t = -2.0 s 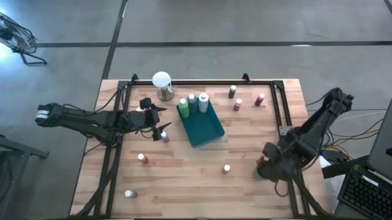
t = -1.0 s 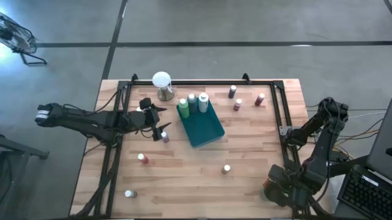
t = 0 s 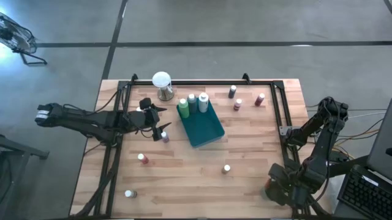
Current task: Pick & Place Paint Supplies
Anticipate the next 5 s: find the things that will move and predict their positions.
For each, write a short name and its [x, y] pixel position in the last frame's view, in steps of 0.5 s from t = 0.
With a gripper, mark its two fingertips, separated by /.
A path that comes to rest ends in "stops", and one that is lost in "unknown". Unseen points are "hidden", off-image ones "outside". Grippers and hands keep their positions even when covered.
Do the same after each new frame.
robot's right gripper: [275, 184]/[276, 183] [274, 186]/[277, 181] [274, 178]/[276, 174] [234, 120]/[236, 118] [251, 90]/[258, 87] [257, 91]/[264, 88] [257, 95]/[266, 93] [257, 97]/[266, 95] [255, 98]/[263, 96] stops

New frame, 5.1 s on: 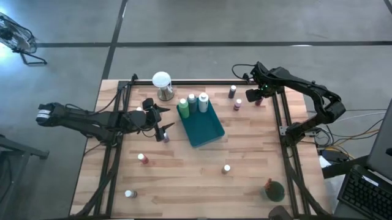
maroon paint bottle: [260, 100] [260, 99] [260, 98] [260, 97] hidden [233, 105] hidden hidden hidden hidden hidden
robot's right gripper: [258, 98]/[262, 97] [259, 97]/[263, 96] [258, 98]/[261, 97] [259, 95]/[263, 94] [251, 94]/[254, 92] [227, 108]/[229, 105] [211, 112]/[214, 108] [208, 110]/[210, 107] stops

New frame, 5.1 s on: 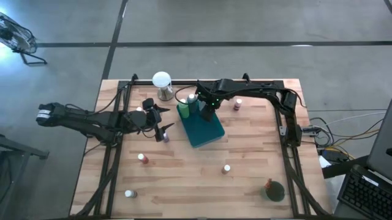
robot's right gripper: [208, 111]/[210, 108] [208, 112]/[210, 108] [208, 111]/[212, 106] [222, 100]/[227, 94] [230, 90]/[235, 86] [229, 90]/[235, 85] [229, 91]/[235, 87] [229, 92]/[235, 88] [230, 91]/[234, 88] stops

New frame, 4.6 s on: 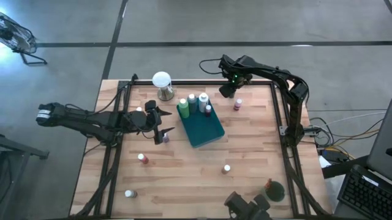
dark navy paint bottle: [232, 92] [234, 90] hidden hidden hidden [229, 111] [219, 117] [212, 120] hidden hidden hidden
robot's right gripper: [232, 91]/[234, 89] [233, 91]/[236, 89] [234, 91]/[236, 89] [233, 93]/[236, 90] [235, 99]/[237, 96] [234, 115]/[237, 112] [220, 119]/[221, 116] [214, 120]/[216, 117] [213, 117]/[215, 114] stops

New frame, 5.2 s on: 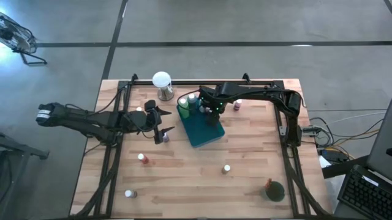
robot's right gripper: [212, 118]/[215, 113] [218, 115]/[221, 109] [229, 103]/[234, 97] [236, 104]/[242, 98] [235, 105]/[241, 100] [235, 105]/[240, 101] [236, 104]/[239, 101] [239, 105]/[241, 102] [237, 102]/[239, 100] stops

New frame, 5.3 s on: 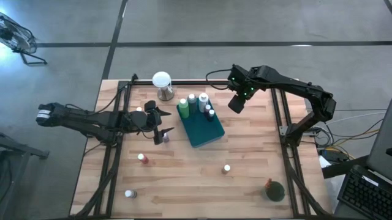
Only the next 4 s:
magenta paint bottle: hidden hidden hidden hidden [220, 113] [207, 121] [200, 123] hidden hidden
robot's right gripper: [235, 102]/[238, 99] [235, 103]/[238, 99] [235, 103]/[238, 100] [235, 107]/[236, 103] [223, 113]/[224, 109] [210, 120]/[211, 116] [201, 123]/[201, 119] [199, 121]/[200, 118] [199, 117]/[200, 113]

